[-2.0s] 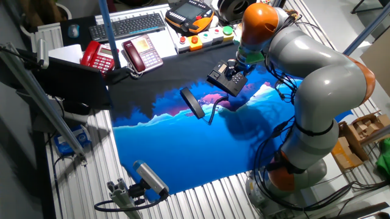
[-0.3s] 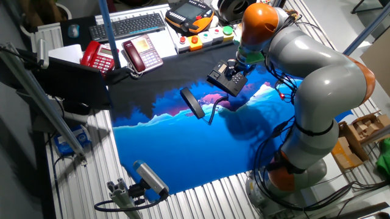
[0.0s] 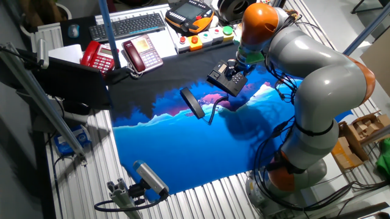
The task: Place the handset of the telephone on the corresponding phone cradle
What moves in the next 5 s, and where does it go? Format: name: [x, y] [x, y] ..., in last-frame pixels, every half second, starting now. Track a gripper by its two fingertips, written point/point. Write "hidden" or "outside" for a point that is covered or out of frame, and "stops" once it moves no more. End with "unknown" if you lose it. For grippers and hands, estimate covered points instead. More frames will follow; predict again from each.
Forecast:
gripper: [228, 79]/[243, 75] [228, 79]/[243, 75] [228, 79]/[243, 75] [229, 79]/[242, 75] [233, 78]/[237, 77] [235, 78]/[235, 78] stops

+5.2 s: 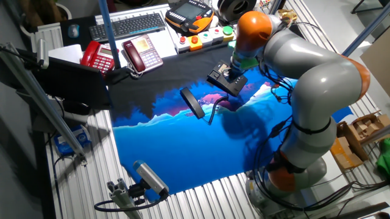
gripper: [230, 80]/[230, 80] [224, 84]/[224, 84] [218, 86]/[218, 86] [214, 88]/[214, 88] [212, 92]/[212, 92] [211, 94]/[211, 93] [211, 94]/[211, 94] [211, 94]/[211, 94] [211, 94]/[211, 94] [211, 94]/[211, 94] [206, 93]/[206, 93]

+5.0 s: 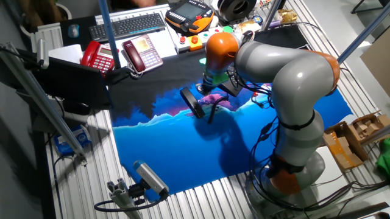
gripper: [206, 93]/[206, 93] [201, 94]/[201, 94] [198, 95]/[198, 95] [194, 98]/[194, 97] [190, 99]/[197, 96] [186, 100]/[199, 94] [185, 101]/[198, 95] stops

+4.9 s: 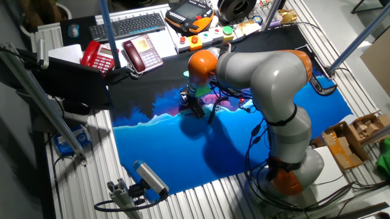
black telephone handset: [192, 103] [192, 102] [193, 101] [197, 98] [203, 93] [208, 91] [211, 90] [212, 90] [212, 90] [213, 89] [217, 86]
gripper: [185, 102]/[196, 97] [187, 102]/[194, 98] [188, 101]/[195, 97] [191, 97]/[198, 93] [197, 92]/[204, 88] [204, 90]/[210, 86] [206, 90]/[212, 86] [206, 90]/[212, 86] [205, 90]/[212, 86] [206, 90]/[212, 86] [212, 85]/[218, 81]

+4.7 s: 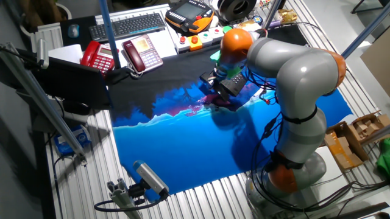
gripper: [208, 88]/[214, 84] [214, 85]/[220, 80] [218, 84]/[223, 79] stops

